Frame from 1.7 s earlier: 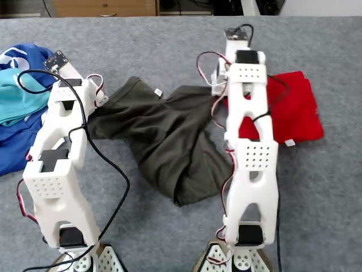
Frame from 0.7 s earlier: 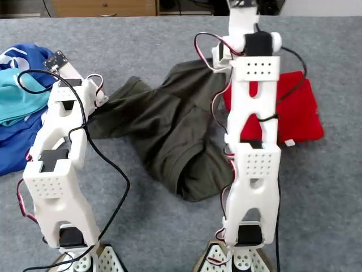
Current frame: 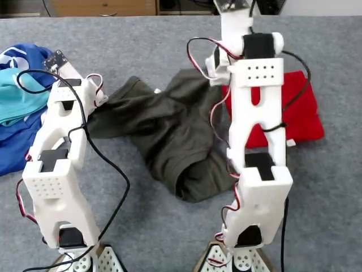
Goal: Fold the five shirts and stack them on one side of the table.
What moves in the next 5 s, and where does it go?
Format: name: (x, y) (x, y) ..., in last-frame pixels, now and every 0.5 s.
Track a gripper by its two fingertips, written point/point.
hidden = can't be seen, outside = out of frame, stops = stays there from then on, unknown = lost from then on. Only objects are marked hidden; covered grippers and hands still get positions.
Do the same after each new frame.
dark olive t-shirt: (169, 132) (168, 135) (167, 138) (167, 139) (167, 139) (167, 139) (167, 139) (168, 138) (173, 122) (187, 84) (162, 72)
left gripper: (88, 116)/(83, 120) (88, 116)/(83, 120) (88, 116)/(83, 120) (88, 116)/(83, 120) (88, 116)/(83, 120) (96, 116)/(84, 122) (98, 116)/(87, 122) (92, 115)/(87, 119) (80, 86)/(73, 89) (57, 20)/(49, 21) (18, 5)/(10, 9)
right gripper: (223, 75)/(229, 74) (223, 92)/(229, 91) (222, 109)/(228, 108) (216, 118)/(225, 116) (214, 125)/(228, 122) (216, 125)/(230, 123) (219, 124)/(228, 123) (220, 119)/(227, 118) (232, 83)/(240, 82) (263, 16)/(275, 15) (316, 0)/(329, 0)

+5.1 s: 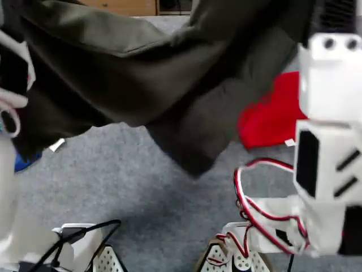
dark olive t-shirt: (156, 71) (178, 162) (189, 144) (193, 144) (194, 147) (188, 157) (182, 167) (176, 167) stops
left gripper: (9, 5)/(1, 9) outside (3, 91)/(0, 95) (45, 126)/(41, 129) (80, 156)/(73, 157) (83, 163)/(74, 164) (86, 171)/(75, 172) (64, 168)/(44, 169) (57, 179)/(41, 170) (85, 181)/(75, 168) (89, 185)/(83, 169)
right gripper: (328, 0)/(340, 0) outside outside outside (239, 67)/(248, 63) (217, 110)/(225, 106) (196, 153)/(201, 148) (194, 153)/(207, 144) (193, 150)/(206, 140) (198, 140)/(212, 131) (197, 137)/(211, 129)

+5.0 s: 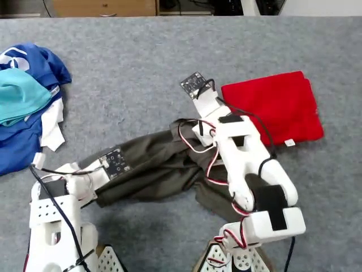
left gripper: (89, 185)/(83, 169) (83, 188)/(76, 172) (75, 192)/(66, 176) (79, 190)/(71, 175) (79, 188)/(72, 173) (80, 187)/(72, 172) (80, 188)/(73, 173) (81, 190)/(74, 176) (82, 189)/(76, 175) (83, 188)/(78, 176) (81, 186)/(78, 178)

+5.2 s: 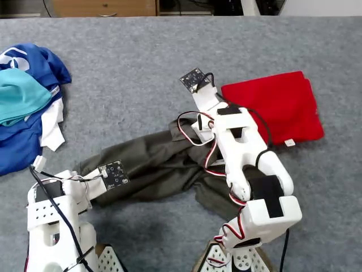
dark olive t-shirt: (176, 167) (174, 164) (179, 143) (184, 121) (192, 116) (195, 131) (175, 127) (142, 104) (130, 102) (132, 118) (136, 128)
left gripper: (81, 185)/(79, 179) (65, 154)/(61, 149) (38, 135)/(36, 129) (11, 116)/(10, 110) outside outside outside (22, 31)/(15, 32) (34, 47)/(27, 48) (36, 80)/(30, 82) (46, 118)/(39, 119)
right gripper: (201, 133)/(207, 130) (202, 119)/(208, 116) (259, 69)/(268, 68) (316, 20)/(328, 19) (344, 0)/(356, 0) (354, 4)/(361, 7) (313, 5)/(317, 8) (236, 3)/(242, 2) (205, 7)/(212, 3) (204, 38)/(209, 32) (203, 77)/(208, 72)

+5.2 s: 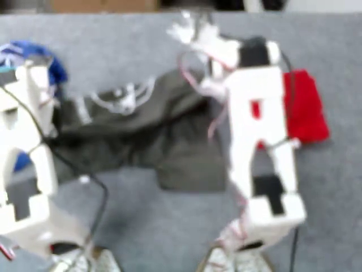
left gripper: (53, 134)/(46, 135) (51, 145)/(45, 146) (50, 155)/(43, 156) (49, 165)/(42, 166) (53, 164)/(37, 166) (44, 133)/(27, 135) (68, 121)/(52, 123) (59, 124)/(44, 128) stops
right gripper: (204, 92)/(209, 87) (205, 123)/(209, 117) (205, 154)/(208, 148) (206, 185)/(208, 178) (207, 191)/(211, 177) (210, 186)/(215, 170) (172, 154)/(178, 140) (163, 179)/(166, 164) (161, 179)/(163, 166) (159, 179)/(159, 168) (173, 147)/(176, 138)

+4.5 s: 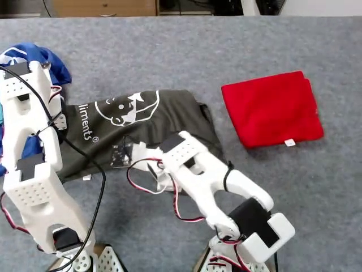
left gripper: (59, 124)/(44, 128) (59, 121)/(45, 126) (59, 119)/(45, 123) (60, 119)/(46, 124) (61, 121)/(46, 125) (61, 124)/(45, 129) (55, 133)/(40, 137) (56, 148)/(40, 152) (63, 165)/(47, 170) (66, 170)/(51, 174) (70, 175)/(54, 178)
right gripper: (159, 179)/(159, 168) (173, 147)/(176, 138) (186, 115)/(193, 107) (193, 104)/(200, 96) (195, 106)/(203, 97) (197, 110)/(204, 101) (198, 122)/(204, 110) (197, 156)/(199, 142) (191, 189)/(190, 176) (187, 172)/(186, 162) (182, 155)/(183, 148)

